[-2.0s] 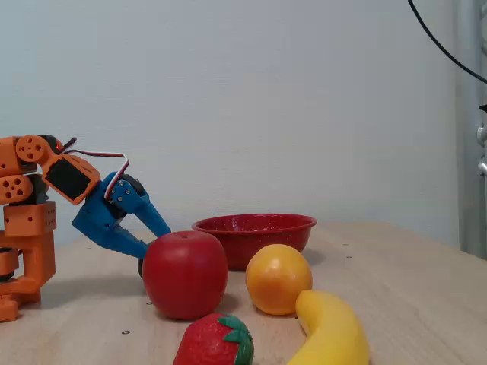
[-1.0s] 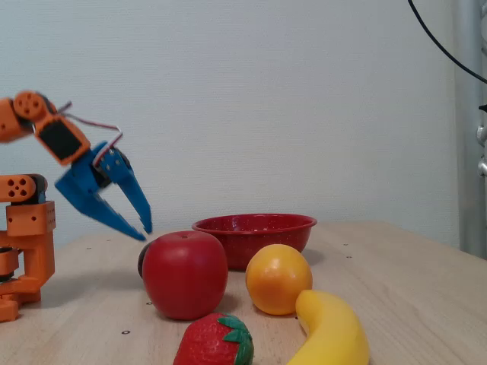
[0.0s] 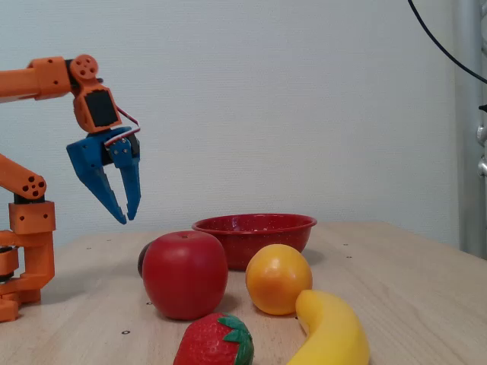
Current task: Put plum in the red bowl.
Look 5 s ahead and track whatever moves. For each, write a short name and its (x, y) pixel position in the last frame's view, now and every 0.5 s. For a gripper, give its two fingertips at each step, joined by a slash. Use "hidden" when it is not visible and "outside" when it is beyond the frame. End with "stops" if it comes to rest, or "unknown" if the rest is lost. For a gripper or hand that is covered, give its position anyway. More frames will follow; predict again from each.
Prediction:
blue robot gripper: (125, 224)/(132, 220) (122, 239)/(173, 223) (120, 254)/(200, 220) (126, 266)/(218, 216) (135, 275)/(225, 223) (139, 285)/(231, 234) (139, 285)/(231, 234) (139, 286)/(232, 234) (139, 286)/(229, 240) (139, 286)/(224, 248) (141, 286)/(204, 266)

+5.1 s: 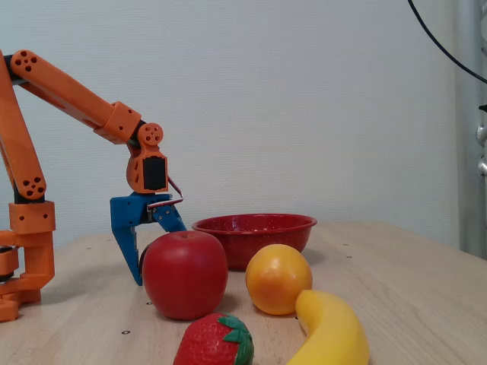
dark purple plum: (163, 262) hidden (152, 203) (190, 169) (222, 187) (246, 220) (257, 241) (264, 240) (257, 241) (250, 244) (252, 242)
blue robot gripper: (141, 286)/(199, 269) (145, 284)/(204, 265) (131, 225)/(188, 212) (180, 196)/(220, 165) (216, 213)/(248, 183) (233, 238)/(268, 210) (237, 231)/(272, 207) (249, 188)/(263, 180) (237, 172)/(242, 165) (215, 212)/(219, 204) (197, 235)/(202, 227)

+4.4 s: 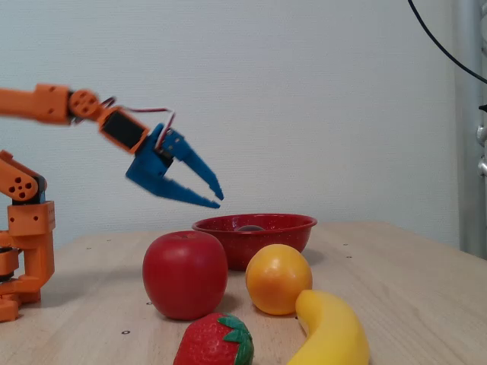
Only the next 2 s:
blue robot gripper: (219, 207)/(222, 199) (201, 230)/(206, 223) (182, 254)/(189, 246) (175, 263)/(183, 255) (175, 263)/(183, 255)

